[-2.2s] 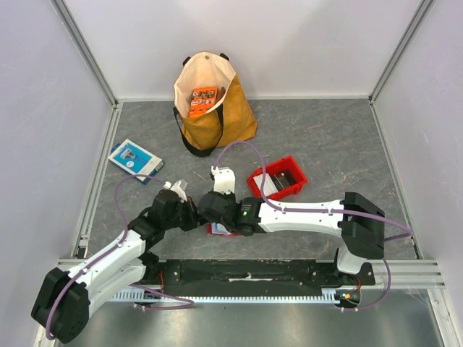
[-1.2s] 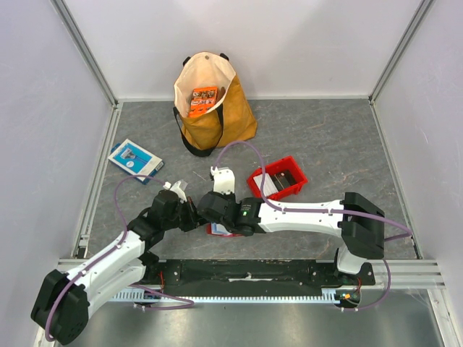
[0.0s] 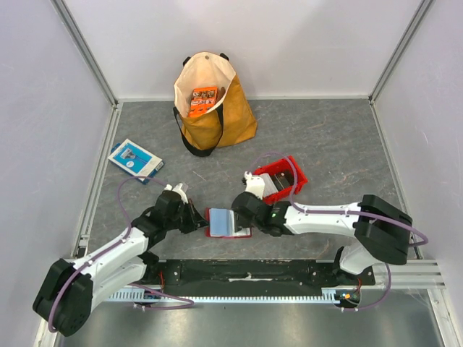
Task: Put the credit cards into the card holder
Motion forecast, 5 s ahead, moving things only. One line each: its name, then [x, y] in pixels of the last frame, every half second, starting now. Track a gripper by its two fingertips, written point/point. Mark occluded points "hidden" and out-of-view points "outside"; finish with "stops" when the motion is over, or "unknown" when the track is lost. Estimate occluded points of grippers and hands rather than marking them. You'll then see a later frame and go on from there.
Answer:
black credit card: hidden [230, 221] [233, 222] [231, 223] [227, 223] [225, 223] [223, 223] [220, 223] stops
robot's right gripper: [239, 216]/[239, 216] [232, 219]/[232, 219] [235, 220]/[235, 220] [233, 221]/[233, 221] [228, 222]/[228, 222] [231, 221]/[235, 222] [223, 220]/[229, 222] [222, 222]/[223, 222] [221, 217]/[226, 218] [245, 182]/[256, 182] [261, 173]/[279, 174]

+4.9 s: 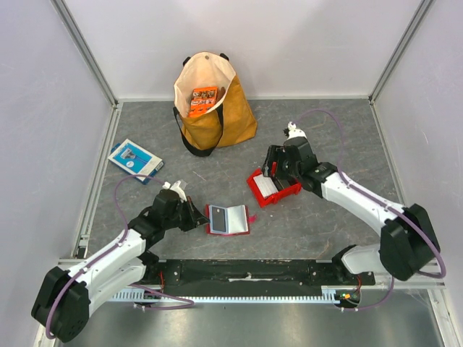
black credit card: [281, 180] [281, 180] [281, 180] [281, 180] [280, 180] [279, 179] [279, 177] [281, 175] [273, 180] [244, 198] [223, 210]
robot's right gripper: [262, 169]/[279, 171] [259, 180]/[276, 181] [257, 180]/[273, 181] [261, 179]/[272, 180] [266, 178]/[271, 178] [269, 177]/[269, 177] [273, 177]/[273, 177] [276, 180]/[276, 180] [280, 173]/[280, 173] [254, 184]/[254, 184] [222, 204]/[222, 204]

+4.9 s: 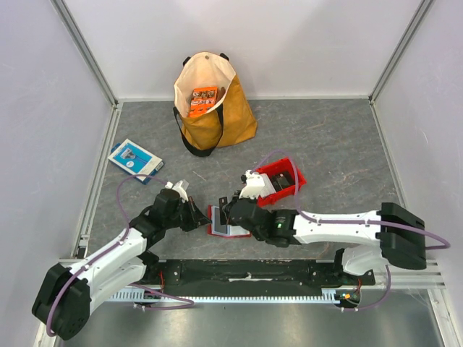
robot's right gripper: [225, 206]/[225, 206] [220, 206]/[220, 206] [217, 208]/[217, 208] [221, 209]/[221, 209] [224, 209]/[224, 209] [213, 207]/[213, 207] [216, 209]/[216, 209] [216, 211]/[216, 211] [222, 210]/[222, 210] [246, 213]/[246, 213] [230, 214]/[230, 214]

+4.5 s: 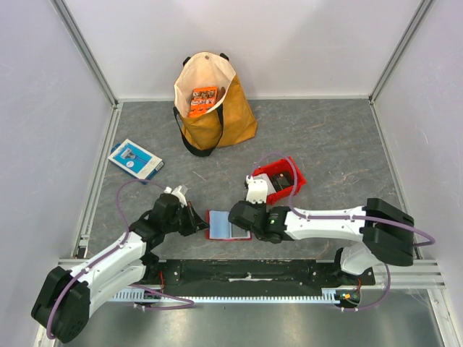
black credit card: hidden hidden [231, 220] [231, 223] [229, 224] [229, 226] [227, 227] [223, 228] [223, 228] [221, 228] [216, 229]
robot's right gripper: [246, 215]/[246, 215] [230, 215]/[230, 215] [232, 217]/[232, 217] [233, 219]/[233, 219] [230, 221]/[230, 221] [230, 223]/[230, 223] [231, 225]/[231, 225] [223, 226]/[223, 226] [221, 223]/[232, 226] [219, 225]/[226, 226] [221, 229]/[224, 229]

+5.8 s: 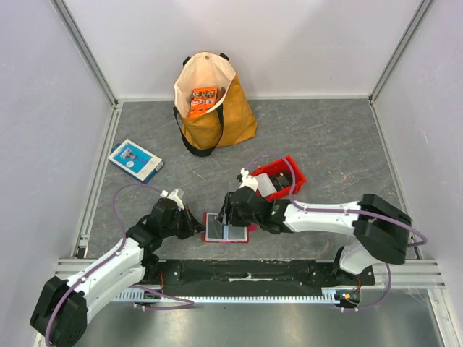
black credit card: [282, 180] hidden hidden hidden hidden [277, 179] [274, 176] [276, 175] [274, 179] [250, 194] [234, 204]
robot's right gripper: [218, 218]/[229, 218] [252, 181]/[269, 182] [259, 179]/[277, 179] [255, 182]/[271, 182] [257, 180]/[270, 181] [264, 179]/[268, 179] [269, 178]/[270, 178] [271, 181]/[272, 181] [274, 182]/[274, 182] [261, 175]/[261, 175] [223, 211]/[223, 211]

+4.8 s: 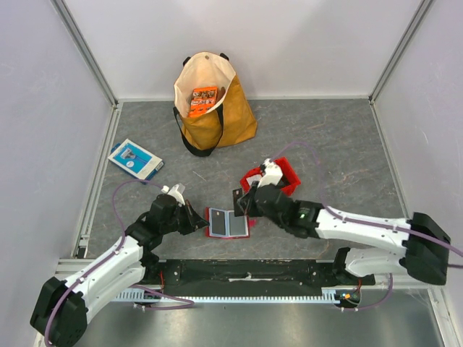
black credit card: [238, 202] [230, 206] [223, 209] [217, 212] hidden hidden hidden hidden hidden [246, 220] [241, 218]
robot's right gripper: [239, 200]/[239, 200] [218, 209]/[218, 209] [215, 210]/[215, 210] [216, 212]/[216, 212] [218, 213]/[218, 213] [219, 211]/[219, 211] [227, 208]/[227, 208] [233, 209]/[233, 209] [250, 211]/[250, 211] [248, 217]/[248, 217] [244, 217]/[244, 217]

